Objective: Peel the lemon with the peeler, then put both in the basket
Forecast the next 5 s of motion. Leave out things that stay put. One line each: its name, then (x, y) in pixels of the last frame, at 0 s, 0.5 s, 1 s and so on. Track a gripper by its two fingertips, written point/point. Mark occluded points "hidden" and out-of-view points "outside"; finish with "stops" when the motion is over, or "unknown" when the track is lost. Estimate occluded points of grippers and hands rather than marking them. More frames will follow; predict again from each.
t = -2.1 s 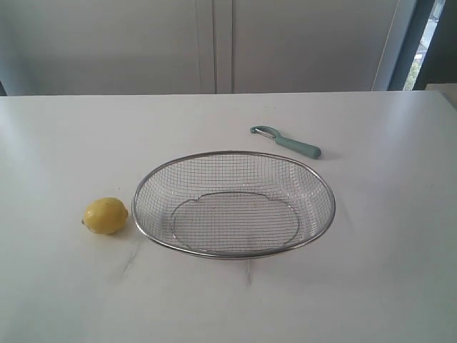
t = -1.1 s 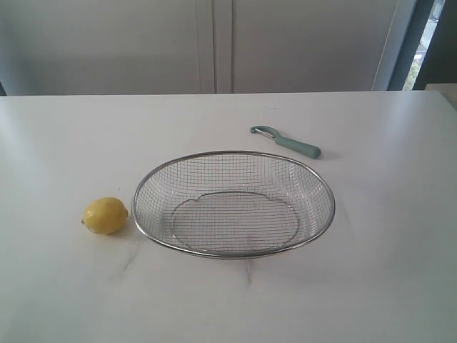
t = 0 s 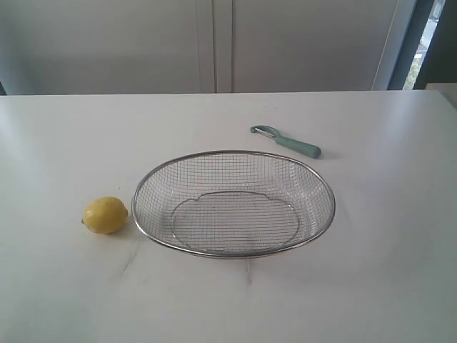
robot's right gripper: outside outside outside (442, 77)/(442, 77) (419, 92)/(419, 92) (345, 102)/(345, 102) (324, 115)/(324, 114) (299, 125)/(307, 110) (296, 138)/(305, 121) (290, 146)/(298, 129) (289, 156)/(297, 139)

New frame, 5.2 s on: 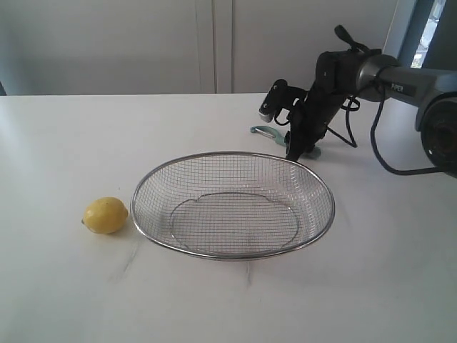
teal peeler: (287, 142) (286, 134) (284, 126) (291, 119) (304, 113) (324, 136) (353, 200) (363, 193) stops
robot's right gripper: (291, 155)/(299, 139) (297, 151)/(302, 141) (297, 127)/(303, 117) (286, 121)/(294, 114) (293, 101)/(304, 95) (326, 150)/(338, 143) (352, 213)/(367, 207) (362, 211)/(379, 205) stops

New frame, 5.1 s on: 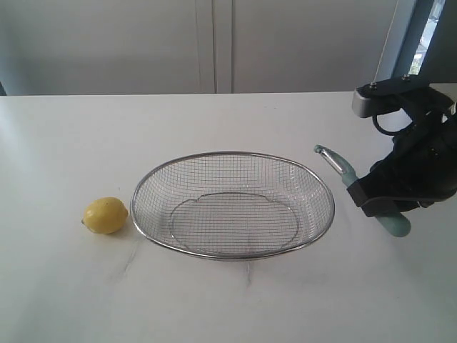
robot's left gripper: outside outside outside outside outside outside outside outside (67, 172)/(76, 216) (80, 161)/(103, 211) (85, 156)/(115, 201)

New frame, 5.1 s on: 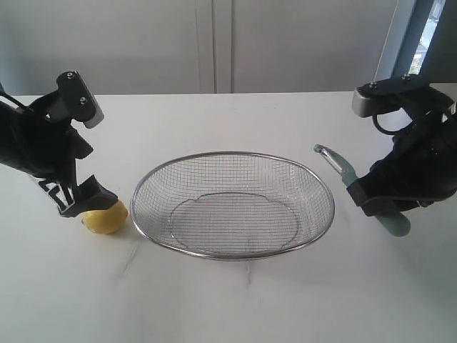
yellow lemon: (105, 215) (105, 215) (105, 215) (105, 215) (105, 215) (102, 203) (96, 183) (91, 163) (91, 154) (93, 149) (95, 143)
teal peeler: (363, 191) (363, 191) (363, 191) (363, 191) (363, 191) (363, 191) (363, 191) (363, 191) (360, 180) (357, 166) (353, 152)
robot's left gripper: (85, 156)/(115, 201) (78, 163)/(101, 214) (87, 178)/(99, 233) (92, 191)/(103, 243) (100, 197)/(108, 250) (109, 197)/(116, 251) (110, 204)/(115, 241) (97, 152)/(106, 193) (85, 136)/(104, 174) (87, 132)/(109, 168) (93, 131)/(116, 165)
robot's right gripper: (362, 209)/(379, 203) (362, 209)/(379, 203) (362, 209)/(379, 203) (362, 209)/(379, 203) (362, 209)/(379, 203) (362, 209)/(379, 203) (362, 209)/(379, 203) (362, 209)/(379, 203) (362, 209)/(379, 203) (362, 209)/(379, 203) (350, 172)/(368, 167)

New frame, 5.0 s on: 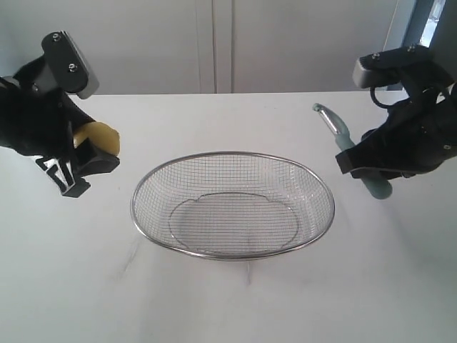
yellow lemon: (95, 143) (125, 149) (152, 165) (163, 171) (163, 162) (162, 157) (158, 156) (152, 158) (153, 161) stops
teal peeler: (353, 152) (304, 164) (262, 182) (225, 201) (202, 214) (195, 213) (193, 208) (194, 203) (203, 188) (232, 156) (261, 127)
robot's left gripper: (93, 131)/(116, 165) (121, 134)/(141, 171) (165, 151)/(178, 197) (168, 154)/(182, 200) (167, 140)/(183, 185) (166, 139)/(183, 184) (165, 139)/(181, 184) (153, 138)/(171, 181) (155, 145)/(172, 187) stops
robot's right gripper: (350, 172)/(368, 167) (303, 178)/(319, 178) (260, 189)/(275, 188) (216, 226)/(231, 225) (195, 232)/(210, 234) (182, 228)/(198, 229) (183, 222)/(199, 222) (183, 222)/(199, 222) (192, 207)/(208, 206) (213, 176)/(230, 174) (270, 155)/(289, 154)

